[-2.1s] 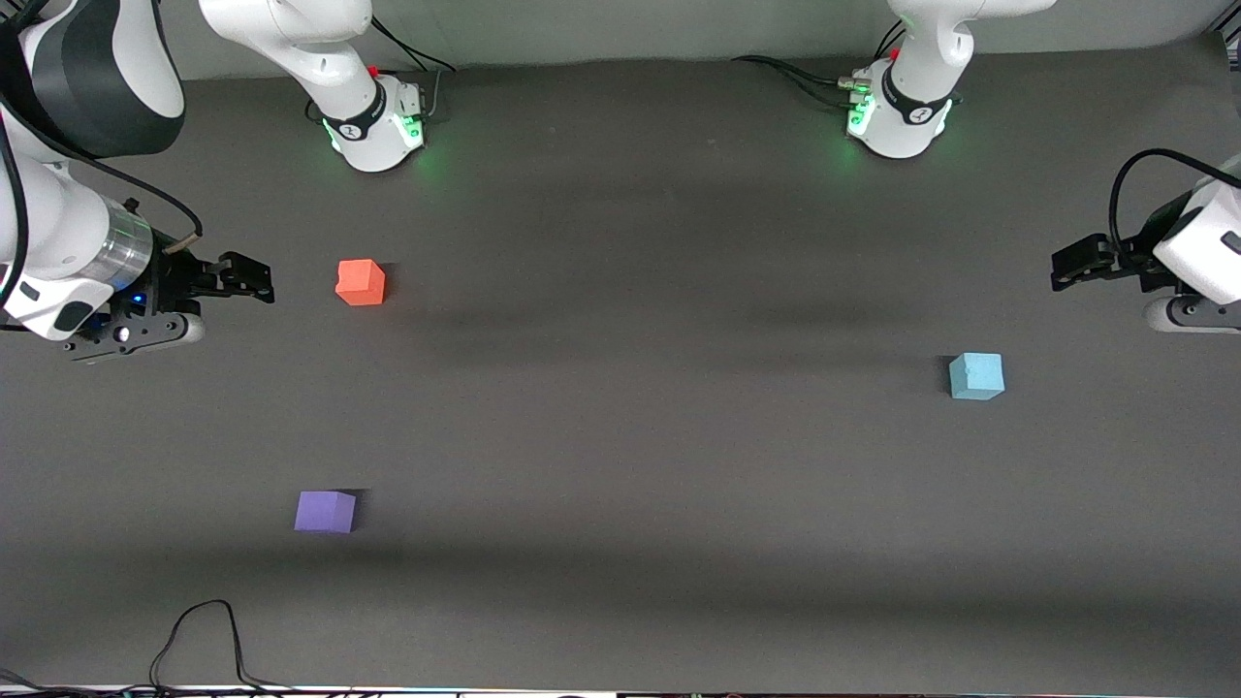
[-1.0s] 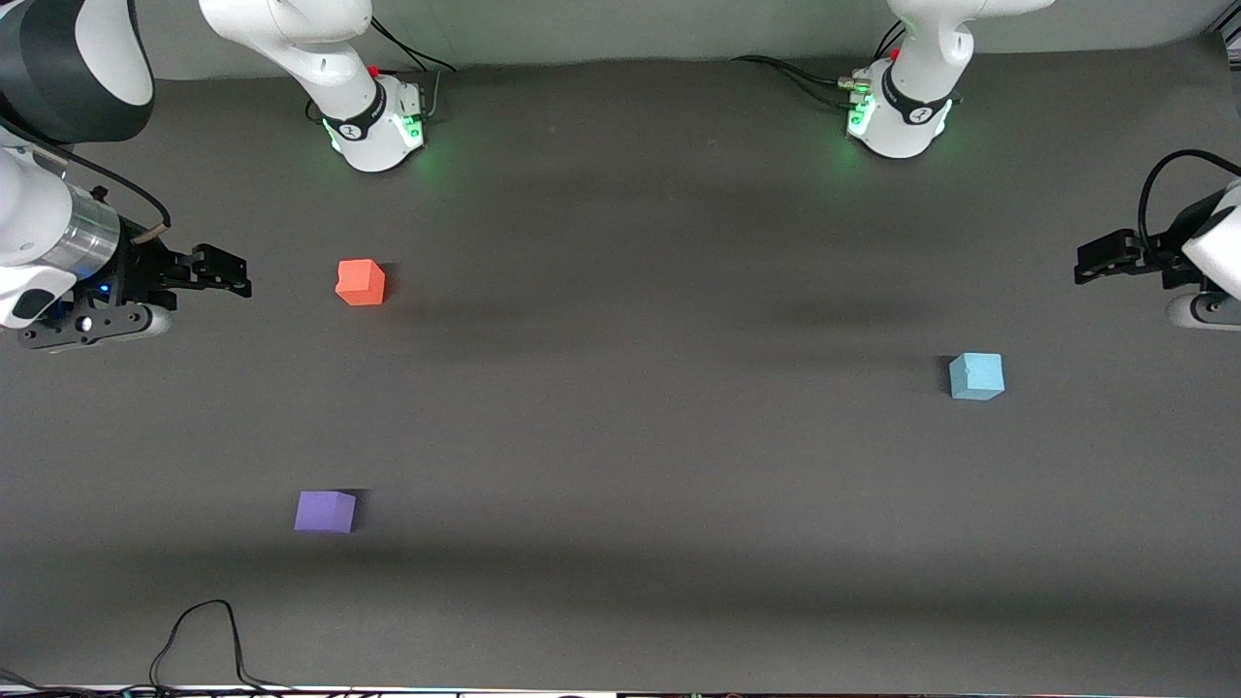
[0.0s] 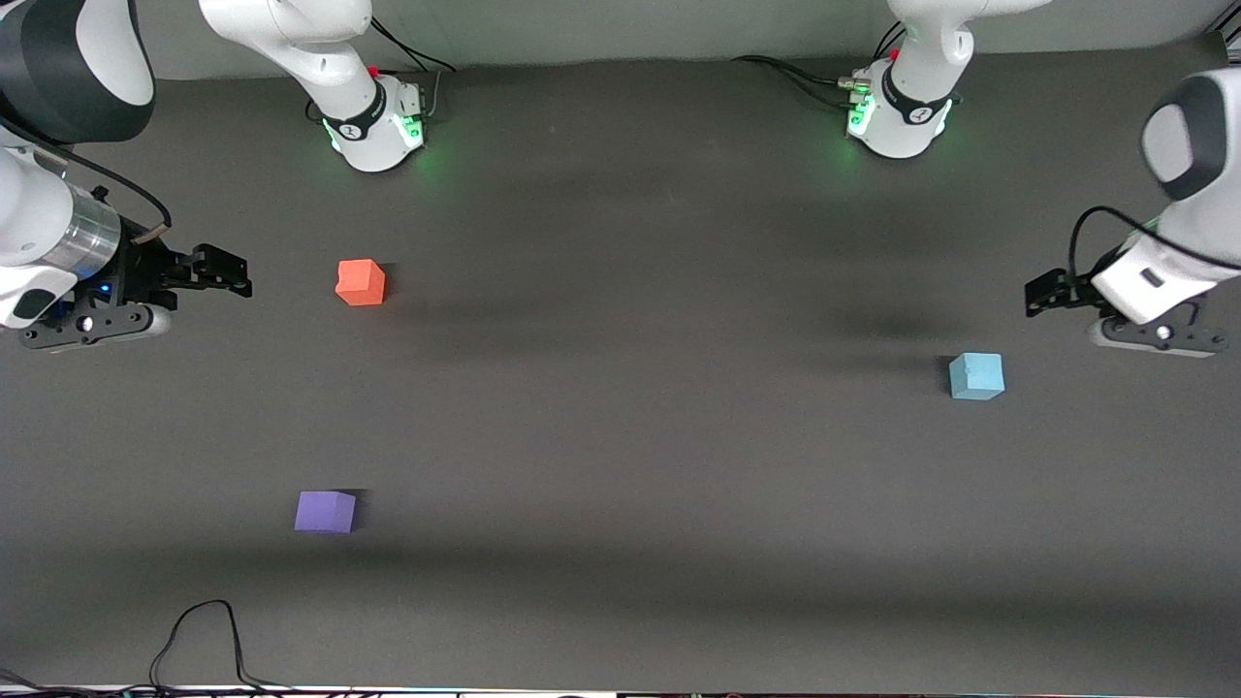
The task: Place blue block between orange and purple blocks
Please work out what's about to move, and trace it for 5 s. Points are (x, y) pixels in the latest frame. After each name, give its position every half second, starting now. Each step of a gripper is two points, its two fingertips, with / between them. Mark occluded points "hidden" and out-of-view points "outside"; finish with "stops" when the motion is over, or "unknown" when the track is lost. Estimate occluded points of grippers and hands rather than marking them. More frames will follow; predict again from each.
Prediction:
light blue block: (977, 376) (977, 376) (977, 376) (977, 376) (989, 376) (998, 356) (883, 337) (667, 323) (574, 327) (578, 343) (578, 343)
robot's left gripper: (1033, 311)/(1101, 318) (991, 353)/(1051, 361) (957, 376)/(1011, 383) (957, 377)/(1002, 383) (969, 379)/(1000, 383) (1037, 357)/(1076, 360) (854, 339)/(895, 335) (623, 320)/(658, 313) (555, 328)/(585, 324) (563, 345)/(592, 341) (556, 355)/(608, 345)
robot's right gripper: (179, 302)/(247, 290) (186, 302)/(254, 289) (185, 303)/(254, 290) (174, 311)/(243, 299) (153, 311)/(223, 301) (149, 307)/(220, 297) (141, 306)/(212, 297) (142, 306)/(212, 297) (144, 307)/(214, 298) stops

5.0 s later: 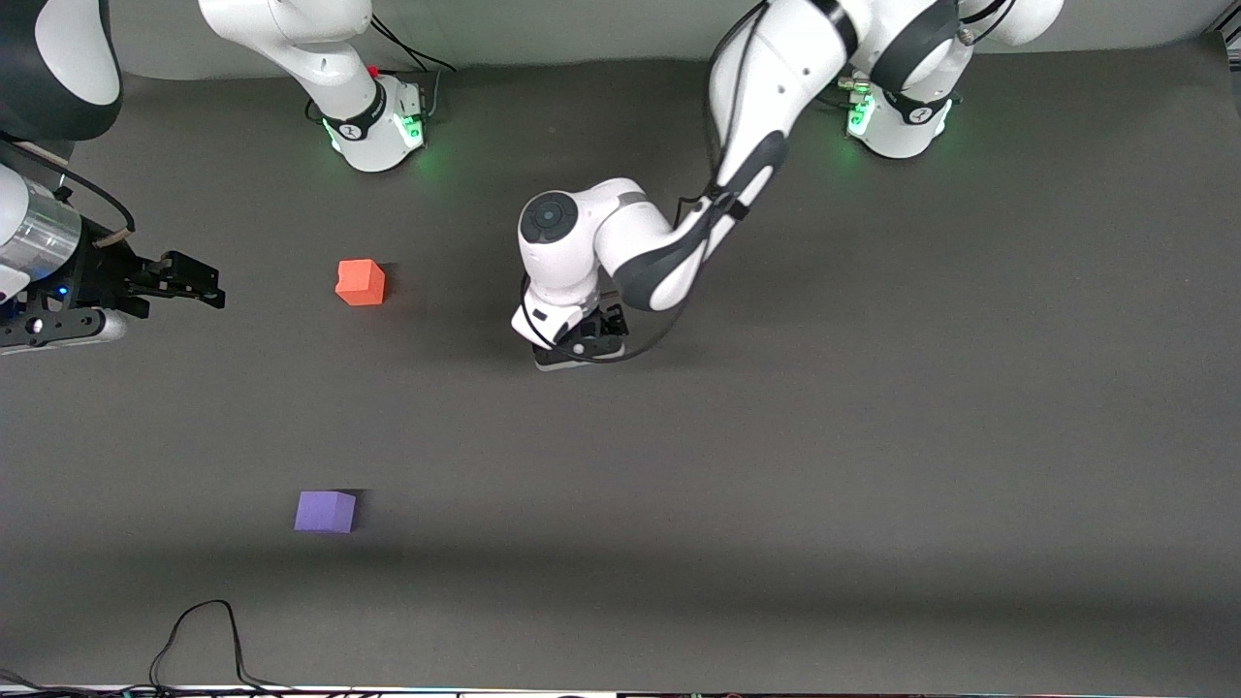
light blue block: (578, 343) (578, 343) (578, 343) (578, 343) (578, 343) (578, 343) (578, 343) (576, 352) (556, 351) (463, 349) (331, 355)
robot's left gripper: (556, 354)/(607, 344) (657, 365)/(721, 351) (925, 319)/(996, 315) (1012, 301)/(1084, 299) (1057, 309)/(1134, 306) (1060, 299)/(1141, 298) (1061, 289)/(1143, 287) stops
robot's right gripper: (151, 311)/(220, 302) (214, 311)/(279, 296) (405, 275)/(472, 263) (441, 287)/(507, 276) (503, 330)/(558, 321) (547, 327)/(596, 319) (557, 330)/(603, 323) (563, 340)/(591, 336) (549, 343)/(579, 340) (475, 309)/(513, 306) (316, 337)/(353, 331)

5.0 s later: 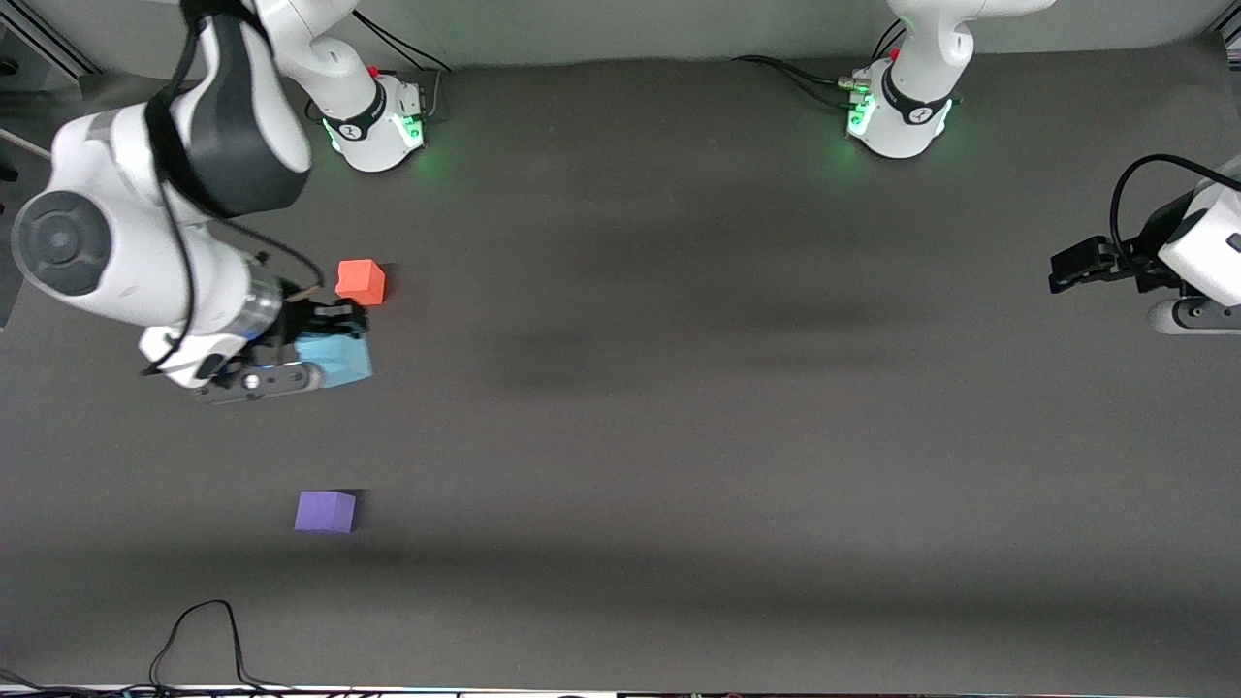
light blue block: (333, 355) (282, 368) (308, 379) (341, 385) (345, 392) (345, 398) (353, 399) stops
robot's right gripper: (319, 337)/(356, 331) (254, 354)/(287, 347) (295, 365)/(324, 360) (334, 372)/(359, 367) (342, 385)/(366, 379) (320, 393)/(363, 383) (331, 397)/(373, 387) (332, 387)/(377, 375) (287, 362)/(339, 345) (262, 333)/(325, 314) (222, 325)/(288, 308)

